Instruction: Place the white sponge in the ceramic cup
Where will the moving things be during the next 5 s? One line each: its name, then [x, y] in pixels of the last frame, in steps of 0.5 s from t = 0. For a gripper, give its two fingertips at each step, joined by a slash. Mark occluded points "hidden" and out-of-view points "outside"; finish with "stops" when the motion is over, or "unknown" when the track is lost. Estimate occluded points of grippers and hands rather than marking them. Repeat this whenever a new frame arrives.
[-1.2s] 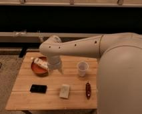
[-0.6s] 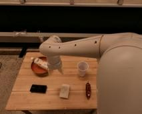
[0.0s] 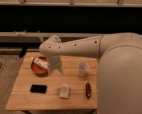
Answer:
white sponge: [65, 91] [65, 91] [65, 91] [65, 91] [65, 91] [65, 91] [65, 91] [65, 91] [65, 91] [65, 88] [67, 79]
robot's right gripper: [50, 74]/[63, 73] [50, 74]/[63, 73] [50, 74]/[63, 73] [50, 74]/[63, 73] [53, 79]/[67, 78] [57, 85]/[70, 85] [60, 86]/[72, 87] [59, 88]/[72, 88] [59, 89]/[70, 90] [64, 88]/[67, 88] [67, 77]/[68, 77]

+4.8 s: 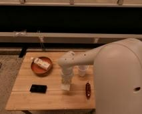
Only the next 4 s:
white sponge: [66, 84] [69, 71] [73, 60] [75, 57] [82, 62] [84, 59] [84, 62] [83, 64] [84, 65]
robot's right gripper: [66, 82]/[67, 82] [68, 70]/[69, 70] [73, 59]/[73, 59] [75, 55]/[76, 56] [82, 60]/[82, 60] [82, 57]/[85, 58] [77, 58]/[90, 61] [76, 60]/[91, 62] [75, 61]/[90, 63]

